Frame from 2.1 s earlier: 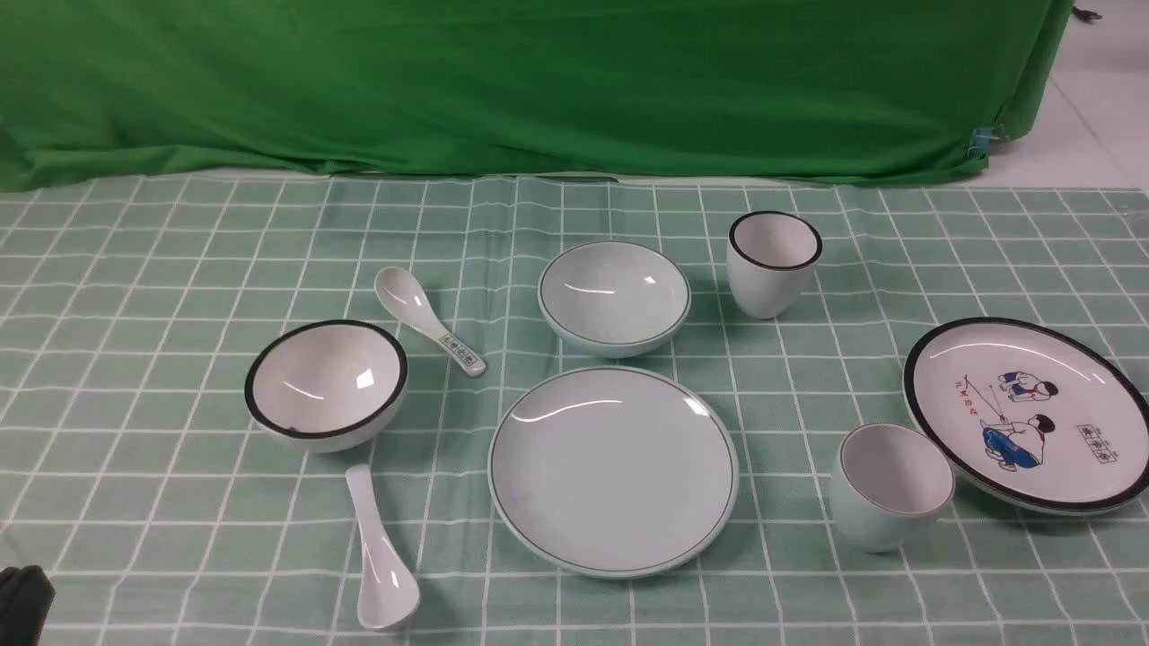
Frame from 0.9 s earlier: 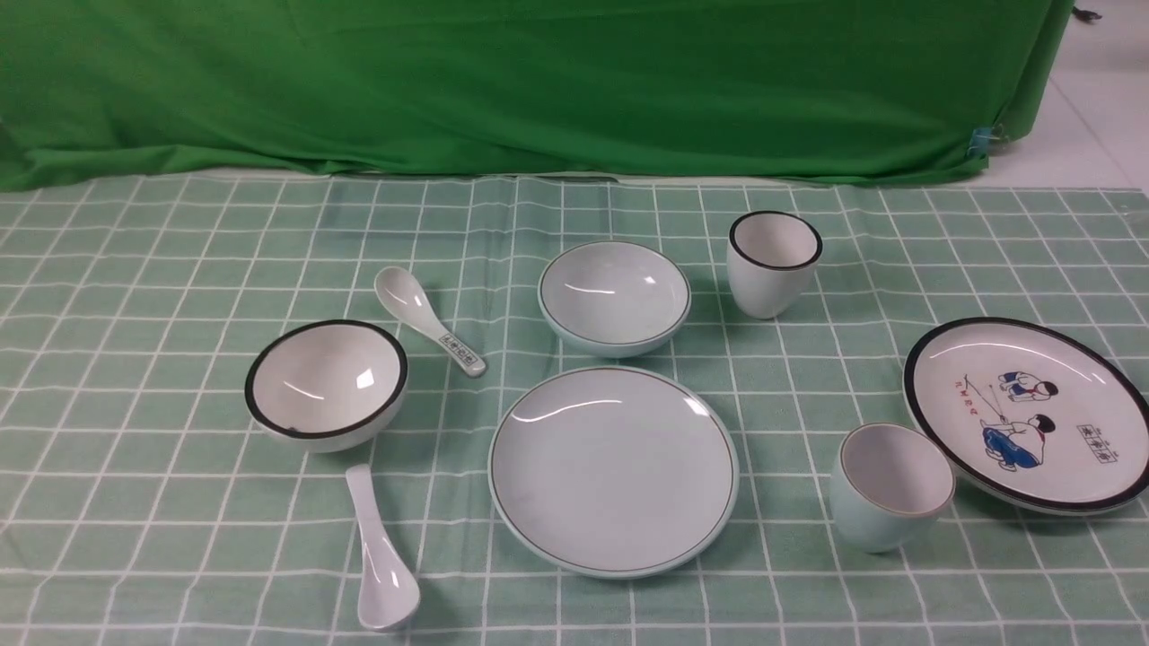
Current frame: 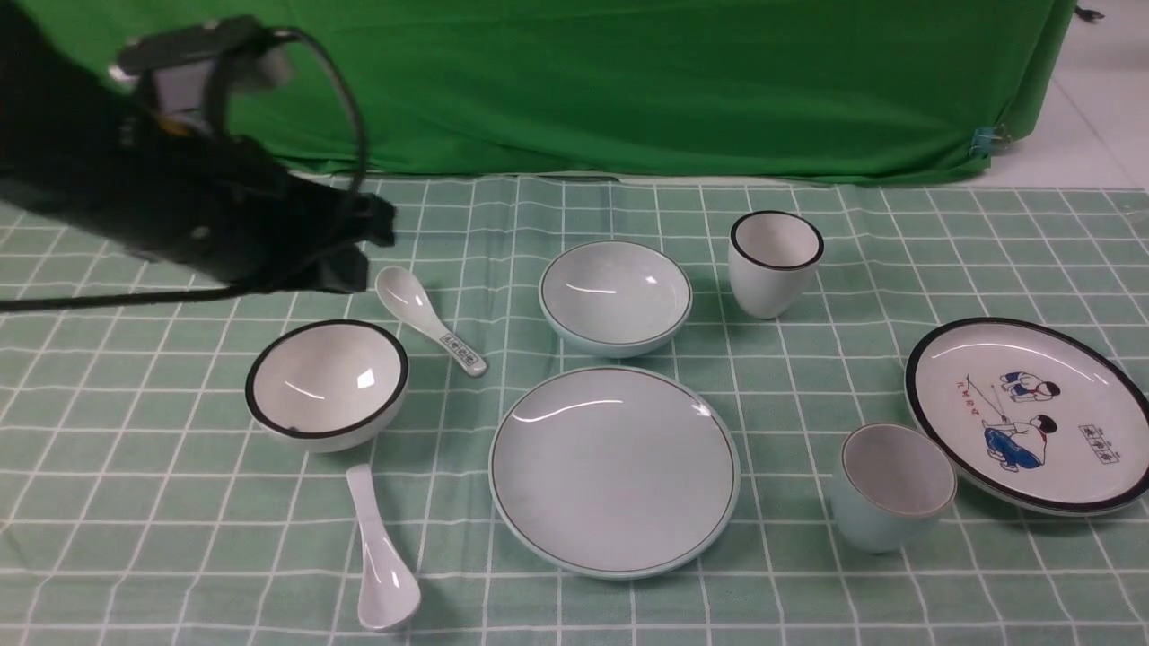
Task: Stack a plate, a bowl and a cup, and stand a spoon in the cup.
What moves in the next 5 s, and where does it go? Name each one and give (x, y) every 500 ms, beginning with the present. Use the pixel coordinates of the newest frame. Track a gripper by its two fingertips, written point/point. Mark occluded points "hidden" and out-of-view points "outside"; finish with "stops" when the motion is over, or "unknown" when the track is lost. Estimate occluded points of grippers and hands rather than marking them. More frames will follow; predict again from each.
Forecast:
pale blue bowl: (614, 300) (614, 300) (614, 300) (615, 329) (616, 402) (618, 434) stops
pale blue cup: (890, 486) (890, 486) (890, 486) (890, 486) (890, 486) (890, 486) (890, 486) (890, 486) (804, 459) (659, 413) (627, 409)
robot's left gripper: (350, 275)/(351, 275) (526, 223)/(550, 226) (520, 288)/(583, 288) (546, 261)/(549, 261) (541, 371)/(545, 372) (547, 416)/(552, 416) (496, 423)/(545, 431) (412, 391)/(413, 391) (337, 479)/(338, 479) (349, 453)/(350, 453) (344, 463)/(346, 463)
robot's right gripper: outside outside outside outside outside outside (981, 451)/(1060, 434) (897, 476)/(965, 467) (907, 387)/(920, 385) (666, 373)/(677, 370) (645, 401)/(675, 391)

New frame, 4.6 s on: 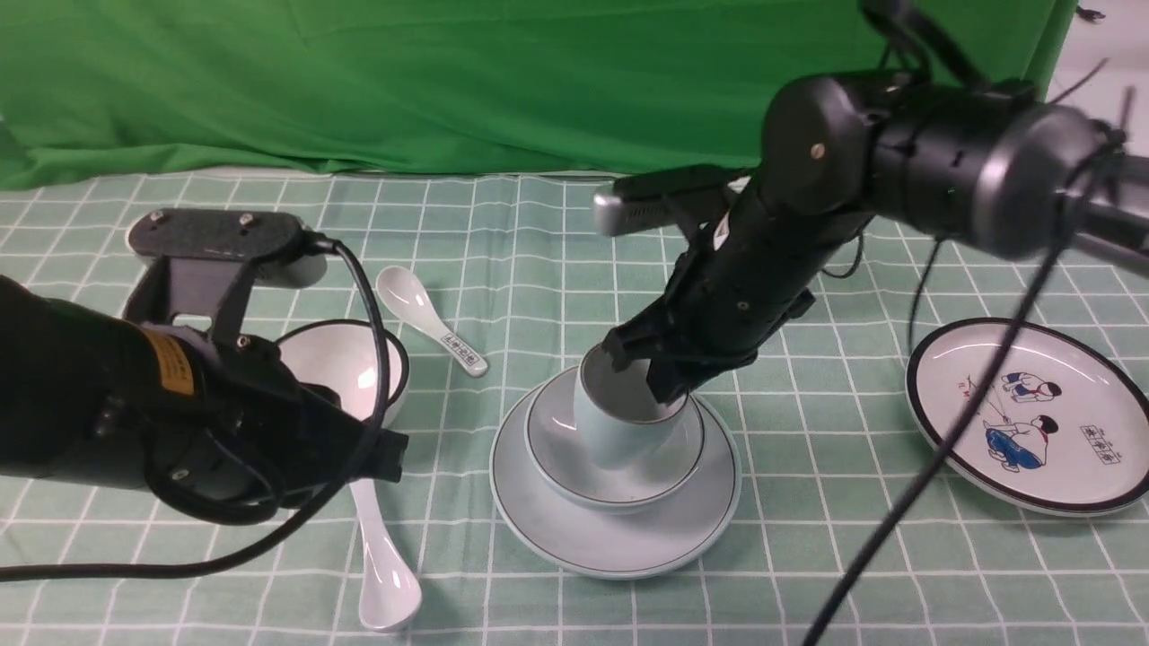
plain white spoon: (382, 553) (382, 553) (382, 553) (382, 553) (390, 529) (473, 435) (655, 289) (654, 318) (649, 346) (637, 364) (637, 364)
robot's left gripper: (348, 455)/(349, 455) (343, 465)/(345, 465) (337, 540)/(352, 539) (351, 519)/(433, 507) (350, 525)/(367, 524) (544, 272)/(561, 273) (676, 244)/(692, 251) (675, 303)/(689, 310) (662, 312)/(680, 322) (531, 250)/(550, 259) (243, 350)/(244, 350)
robot's right gripper: (657, 385)/(667, 382) (641, 405)/(681, 391) (886, 196)/(889, 194) outside outside outside outside outside outside outside outside

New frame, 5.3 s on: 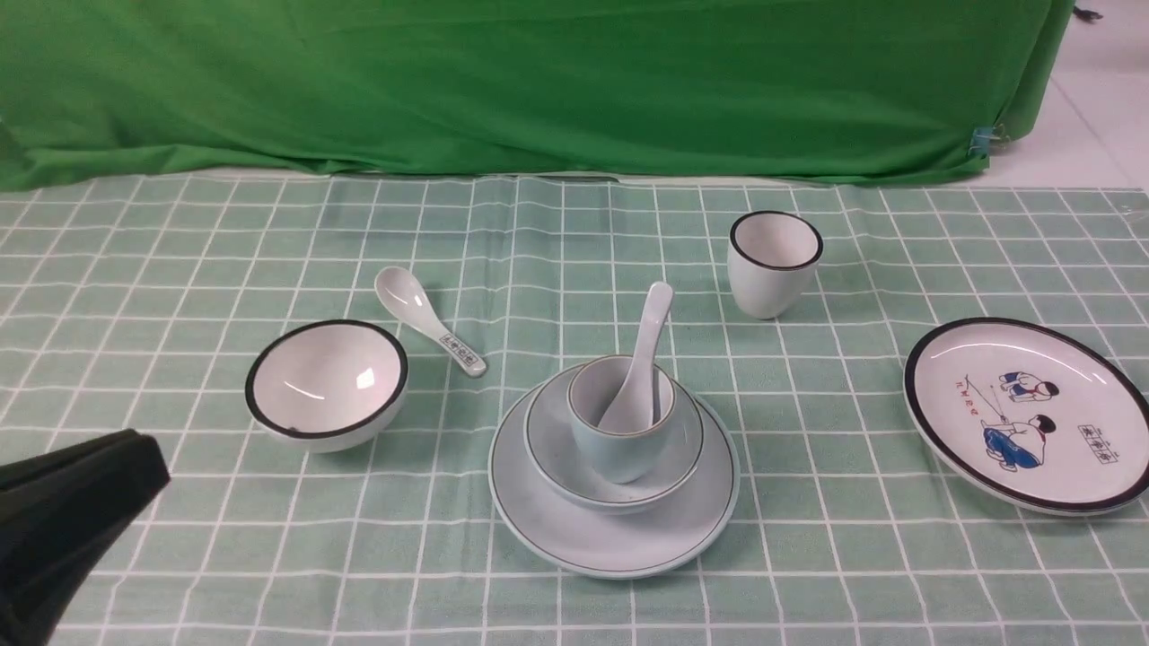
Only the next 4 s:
robot's left gripper: (138, 455)/(140, 456) (118, 453)/(120, 454) (40, 460)/(43, 462) (33, 577)/(36, 577) (39, 583)/(42, 583) stops

